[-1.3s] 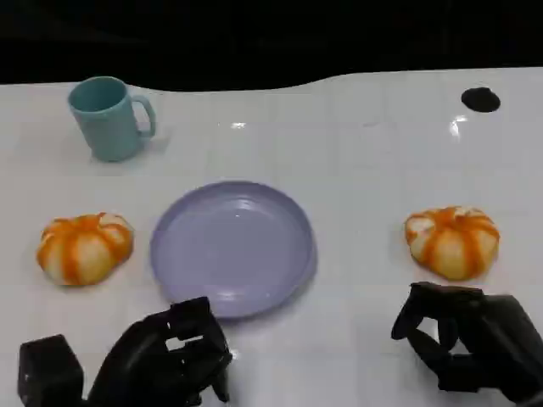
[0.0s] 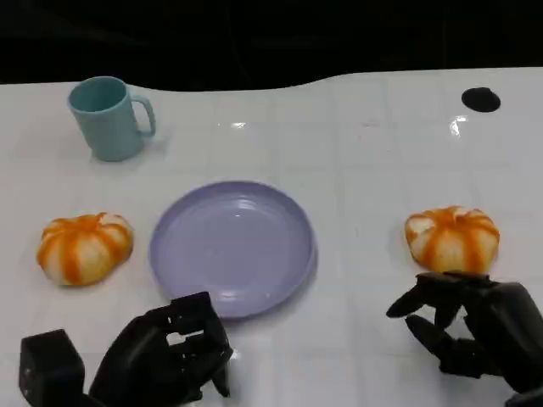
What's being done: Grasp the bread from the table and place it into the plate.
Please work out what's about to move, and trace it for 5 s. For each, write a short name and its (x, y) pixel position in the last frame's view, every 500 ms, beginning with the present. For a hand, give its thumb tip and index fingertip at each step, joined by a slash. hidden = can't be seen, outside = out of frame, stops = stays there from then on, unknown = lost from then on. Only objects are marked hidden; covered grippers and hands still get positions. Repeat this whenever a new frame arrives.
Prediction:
orange-striped bread roll: (452, 242) (452, 242) (452, 242) (452, 242) (452, 242) (451, 242) (447, 237) (442, 233) (378, 200) (310, 209) (272, 223)
left robot hand: (229, 352)/(225, 348) (231, 354)/(227, 350) (233, 357)/(228, 352) (234, 357)/(230, 352) (235, 358)/(231, 353) (236, 358)/(232, 353) (237, 358)/(233, 353) (238, 358)/(233, 353) (239, 360)/(235, 355) (238, 363)/(233, 357) (238, 365)/(233, 359)
right robot hand: (408, 319)/(389, 314) (431, 301)/(411, 258) (454, 284)/(434, 203) (451, 279)/(429, 198) (448, 278)/(424, 200) (444, 287)/(421, 219) (435, 278)/(417, 225) (426, 268)/(412, 231) (367, 242)/(354, 208) (302, 250)/(288, 216) (266, 261)/(247, 225)

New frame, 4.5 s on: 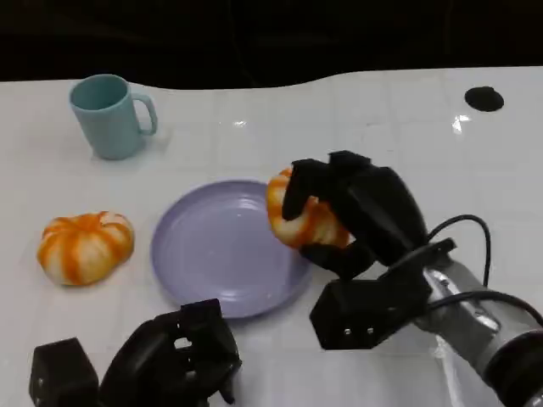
orange-striped bread roll: (310, 209) (272, 223) (250, 247) (247, 253) stops
right robot hand: (302, 250)/(288, 216) (266, 261)/(247, 225) (245, 266)/(215, 208) (260, 278)/(227, 200) (304, 293)/(271, 209) (345, 280)/(322, 257) (389, 298)/(372, 294) (402, 313)/(386, 313) (414, 328)/(398, 330) (416, 336)/(401, 338) (415, 339)/(400, 342)

